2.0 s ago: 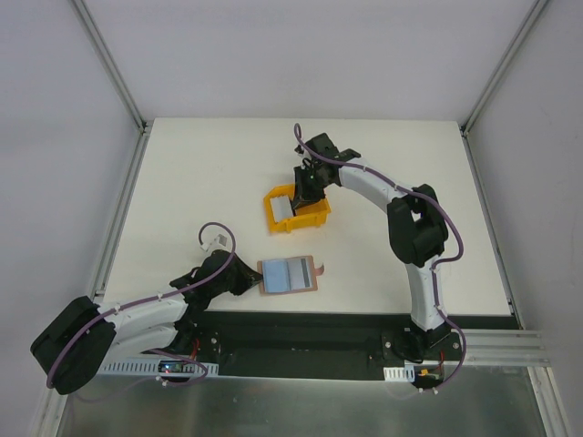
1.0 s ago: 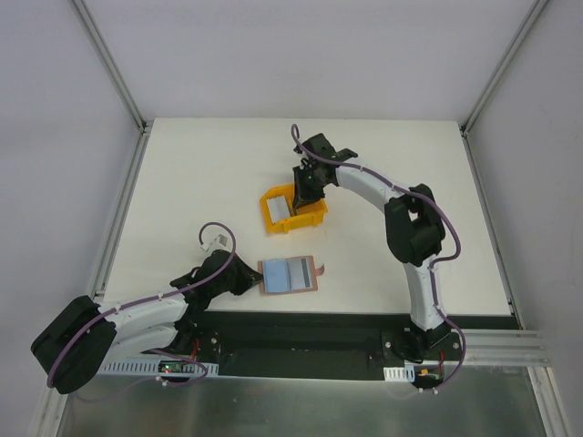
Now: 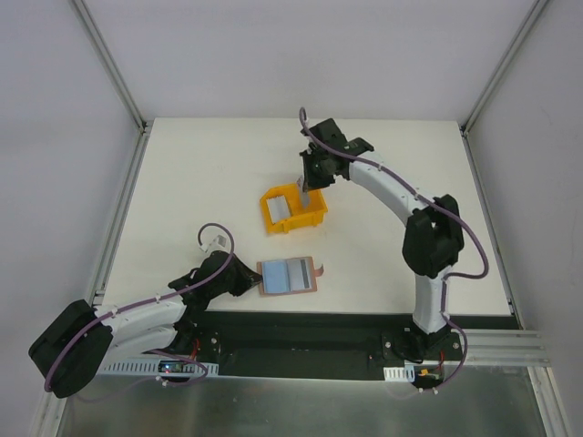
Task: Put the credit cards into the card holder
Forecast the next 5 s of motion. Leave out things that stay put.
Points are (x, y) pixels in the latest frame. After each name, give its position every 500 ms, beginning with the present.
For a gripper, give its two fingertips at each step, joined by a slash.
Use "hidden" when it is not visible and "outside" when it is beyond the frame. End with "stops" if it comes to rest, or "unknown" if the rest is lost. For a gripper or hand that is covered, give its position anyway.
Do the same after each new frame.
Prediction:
silver credit card: (303, 192) (306, 193) hidden (313, 251) (300, 270) (297, 274) (295, 274) (294, 274) (292, 274) (288, 276) (282, 276)
robot's right gripper: (306, 190)/(306, 190) (305, 194)/(305, 194) (312, 200)/(312, 200) (318, 244)/(318, 244) (299, 274)/(299, 274) (298, 270)/(298, 270) (297, 272)/(297, 272) (297, 271)/(297, 271) (291, 274)/(291, 274) (288, 272)/(293, 273) (283, 273)/(288, 274)

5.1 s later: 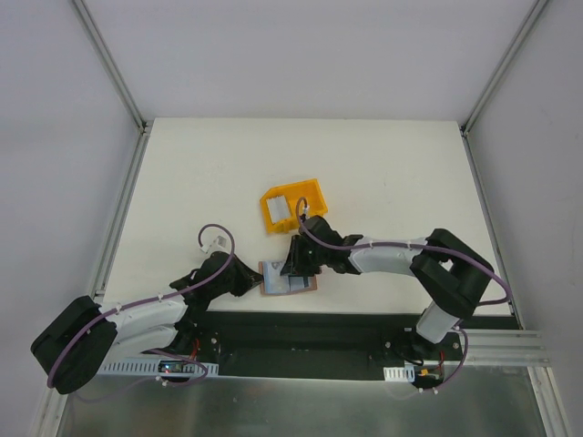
silver credit card: (280, 277) (276, 278) (274, 278) (272, 279) (272, 277) (273, 275) (275, 274) (277, 273) (285, 274) (289, 274) (291, 272)
robot's left gripper: (264, 277)/(264, 277) (264, 277)/(264, 277) (263, 278)/(263, 278) (263, 282)/(263, 281) (263, 279)/(263, 279) (265, 273)/(265, 272) (266, 267)/(266, 267) (265, 265)/(265, 265) (255, 280)/(255, 279) stops
robot's right gripper: (282, 273)/(287, 274) (279, 275)/(283, 275) (281, 275)/(284, 275) (275, 270)/(278, 271) (277, 270)/(280, 270) (279, 266)/(281, 266) (282, 266)/(284, 267) (287, 261)/(291, 262) (290, 271)/(298, 272) (290, 272)/(299, 272) (302, 253)/(315, 254)

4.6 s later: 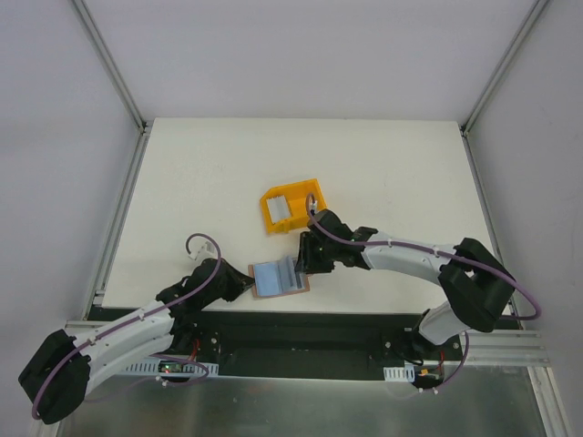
pink card holder with blue sleeves: (280, 277) (282, 273) (286, 267) (286, 267) (287, 268) (289, 268) (292, 269) (292, 271) (290, 273) stops
silver credit card: (290, 274) (293, 271) (298, 264) (298, 264) (299, 265) (301, 266) (303, 267) (303, 269) (302, 272) stops
silver credit card: hidden hidden hidden (286, 207) (285, 207) (285, 205) (284, 203) (290, 194) (300, 222) (301, 258) (297, 268)
robot's left gripper: (255, 280)/(255, 280) (256, 275)/(256, 275) (261, 270)/(261, 269) (262, 270)/(262, 270) (263, 271)/(263, 271) (267, 271)/(267, 271) (267, 271)/(267, 271) (267, 272)/(267, 272) (265, 275)/(265, 275) stops
robot's right gripper: (296, 270)/(305, 271) (301, 242)/(315, 243) (280, 207)/(297, 207) (277, 210)/(296, 210) (278, 211)/(290, 211) (282, 210)/(286, 210) (285, 205)/(286, 205) (294, 196)/(294, 196) (305, 214)/(305, 214) (305, 266)/(305, 266) (301, 269)/(301, 269)

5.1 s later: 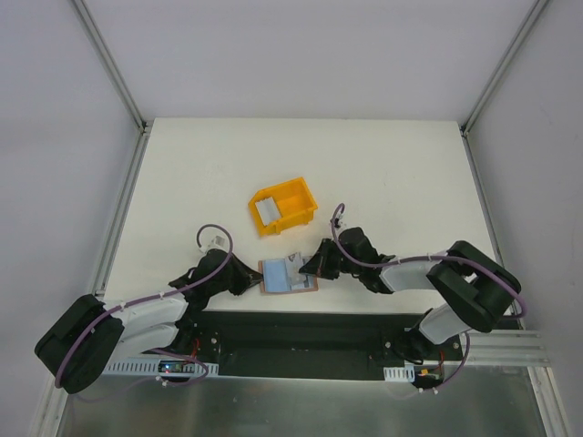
silver credit card: (296, 269) (295, 273) (293, 274) (292, 274) (288, 275) (285, 275) (282, 275) (280, 275) (278, 276) stops
robot's right gripper: (300, 270)/(300, 270) (298, 275)/(298, 275) (297, 276)/(297, 276) (293, 276)/(293, 276) (287, 276)/(291, 278) (285, 274)/(293, 275) (280, 278)/(287, 278) (281, 279)/(288, 278) (284, 278)/(294, 276) (271, 279)/(285, 275) (273, 283)/(286, 279)

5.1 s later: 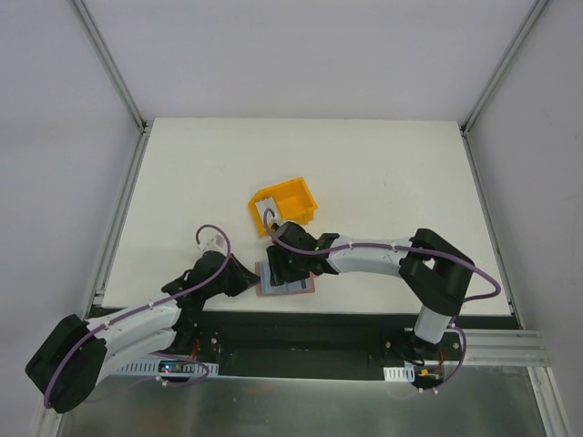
silver credit card: (273, 278) (272, 278) (271, 279) (271, 279) (271, 279) (272, 278) (278, 277) (286, 276) (292, 276) (294, 275) (294, 270)
robot's right gripper: (273, 283)/(286, 279) (272, 283)/(286, 279) (266, 276)/(285, 270) (263, 280)/(285, 272) (264, 280)/(286, 271) (271, 279)/(292, 269) (275, 274)/(296, 264) (286, 271)/(308, 262) (295, 272)/(317, 263) (297, 271)/(311, 267) (313, 272)/(324, 269)

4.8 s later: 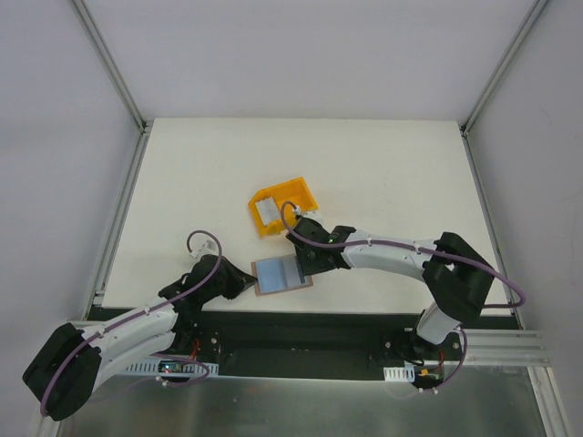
yellow plastic bin: (282, 207) (282, 207) (282, 207) (282, 207) (284, 207) (291, 209) (304, 215) stops
stack of grey cards: (268, 210) (268, 210) (268, 210) (268, 210) (270, 210) (276, 211) (288, 217) stops
robot's right gripper: (305, 270)/(316, 267) (321, 265)/(331, 263) (303, 249)/(319, 245) (305, 200)/(322, 198) (309, 201)/(319, 199) (319, 209)/(322, 208) (333, 215)/(338, 214) (325, 199)/(341, 194) (293, 206)/(313, 204) (286, 215)/(308, 214) (285, 217)/(301, 216)

